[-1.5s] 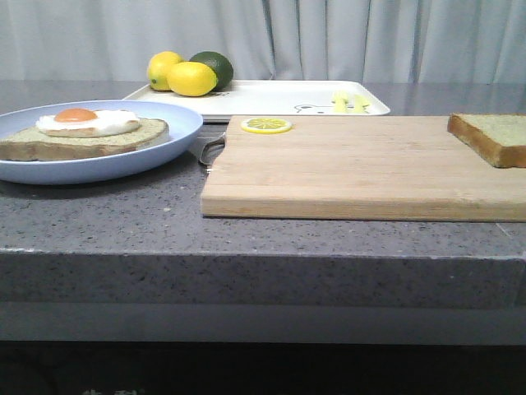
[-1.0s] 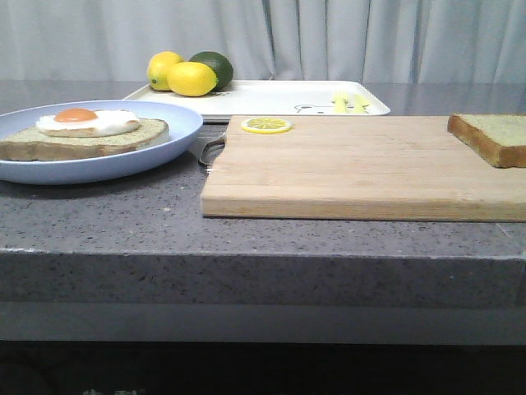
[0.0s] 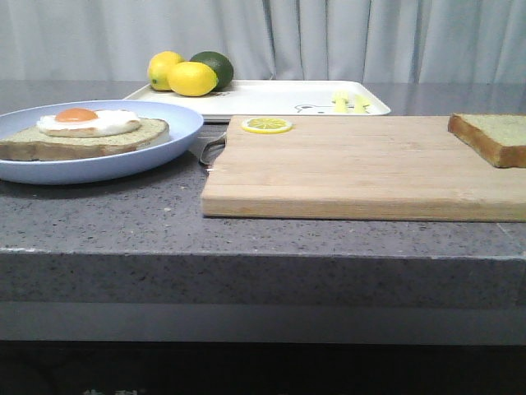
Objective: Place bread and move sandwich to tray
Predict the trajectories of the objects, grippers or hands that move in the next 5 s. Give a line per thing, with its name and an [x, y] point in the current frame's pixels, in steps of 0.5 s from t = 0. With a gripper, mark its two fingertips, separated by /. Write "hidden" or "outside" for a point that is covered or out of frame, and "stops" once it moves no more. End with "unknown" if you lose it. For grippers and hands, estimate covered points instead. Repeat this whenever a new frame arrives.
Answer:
plain bread slice: [501, 139] [501, 139] [501, 139] [501, 139] [501, 139] [501, 139] [501, 139] [501, 139] [500, 139] [495, 127] [443, 56]

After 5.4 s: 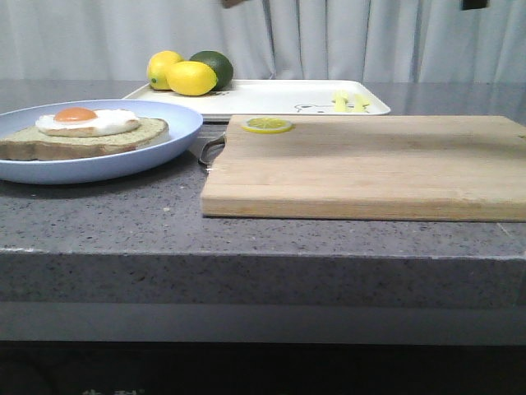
plain bread slice: [233, 2] [102, 34] [55, 77] [61, 94] [74, 101] [84, 107] stops
right gripper: outside outside [96, 35]/[116, 52] [111, 48]/[135, 65] [180, 24]/[213, 45] [236, 6]/[277, 29] outside outside outside outside outside

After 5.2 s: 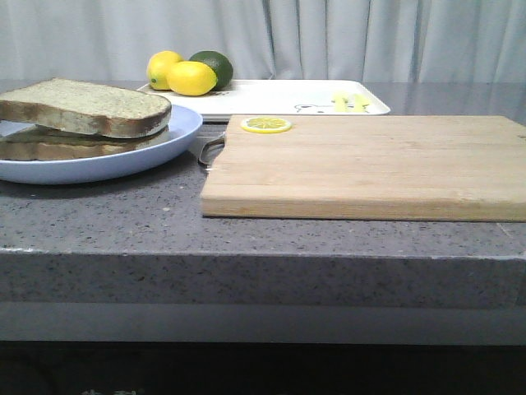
plain bread slice: [84, 108] [84, 107] [87, 104] [148, 34] [186, 66] [194, 72] stops
light blue plate: [84, 142] [84, 142] [87, 140] [148, 69] [184, 94] [194, 97] stops
bread slice with fried egg: [84, 136] [84, 136] [86, 136] [147, 64] [181, 86] [194, 88] stops
left gripper: outside outside [5, 123]/[0, 144] [73, 53]/[60, 65] [118, 88]/[106, 95] [133, 68]/[108, 91] outside outside outside outside outside

